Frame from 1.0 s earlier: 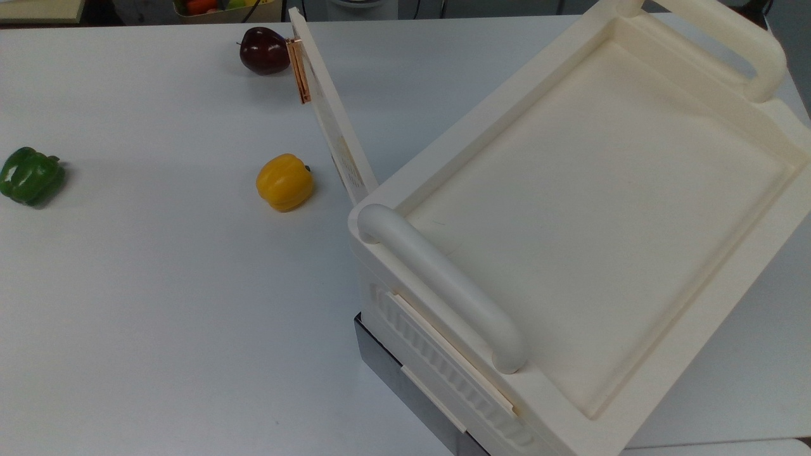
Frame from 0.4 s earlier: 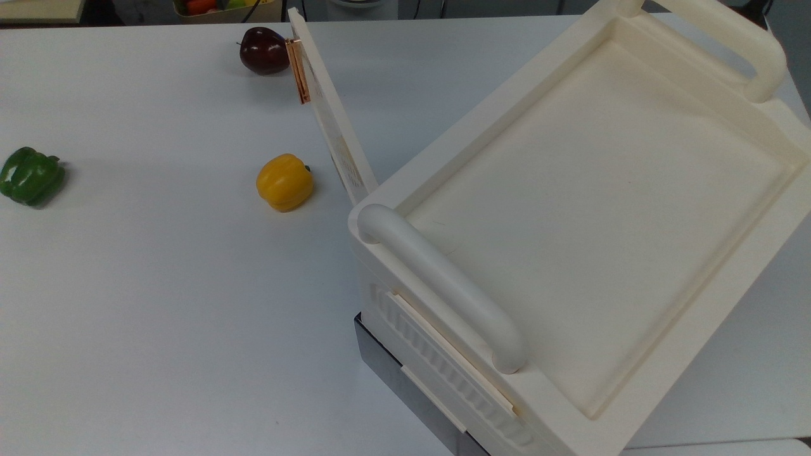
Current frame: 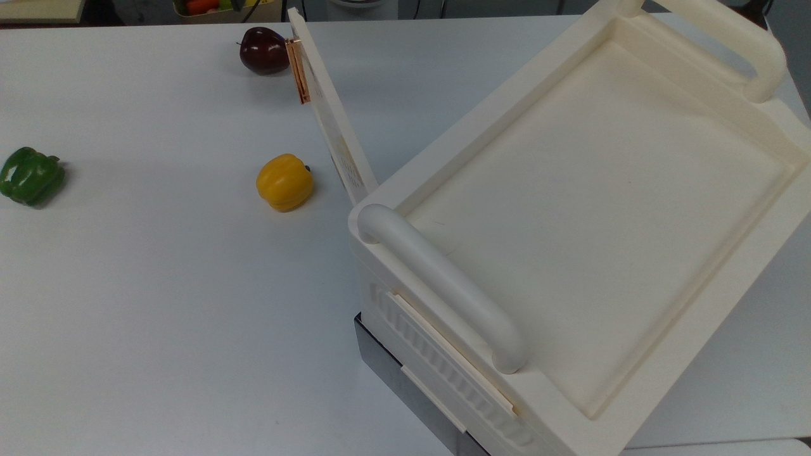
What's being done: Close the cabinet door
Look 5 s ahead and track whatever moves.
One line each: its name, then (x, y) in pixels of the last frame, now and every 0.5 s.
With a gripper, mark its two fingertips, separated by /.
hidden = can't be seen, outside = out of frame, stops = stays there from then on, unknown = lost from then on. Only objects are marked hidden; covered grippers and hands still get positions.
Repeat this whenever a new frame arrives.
white cabinet door with copper handle: (335, 122) (335, 122) (335, 122) (335, 122) (335, 122) (335, 122) (370, 112) (404, 111) (448, 117) (477, 130) hidden
gripper: (177, 1)/(241, 15) (190, 12)/(243, 20) (222, 32)/(229, 32) (222, 55)/(222, 55) (232, 72)/(233, 71) (255, 92)/(256, 92) (307, 108)/(308, 108) (377, 106)/(378, 105) (432, 101)/(432, 101) (478, 138)/(478, 138) (498, 167)/(498, 167)

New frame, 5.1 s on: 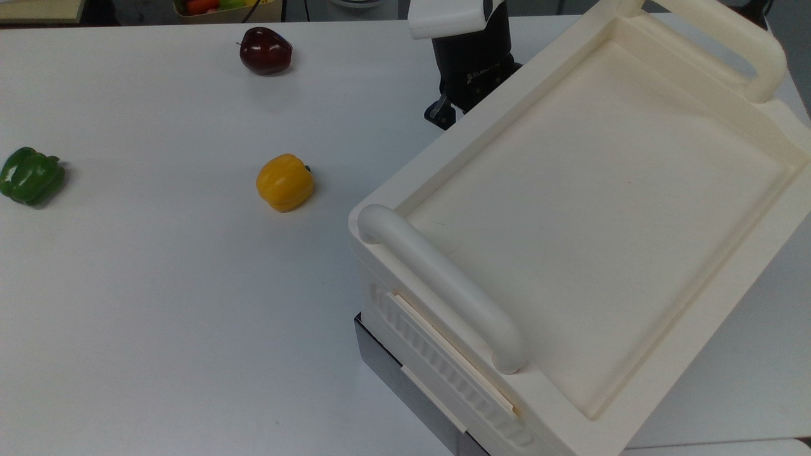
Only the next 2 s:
gripper: (498, 167)/(498, 167) (453, 137)/(453, 137) (364, 88)/(367, 88) (245, 56)/(287, 65) (192, 24)/(258, 42)

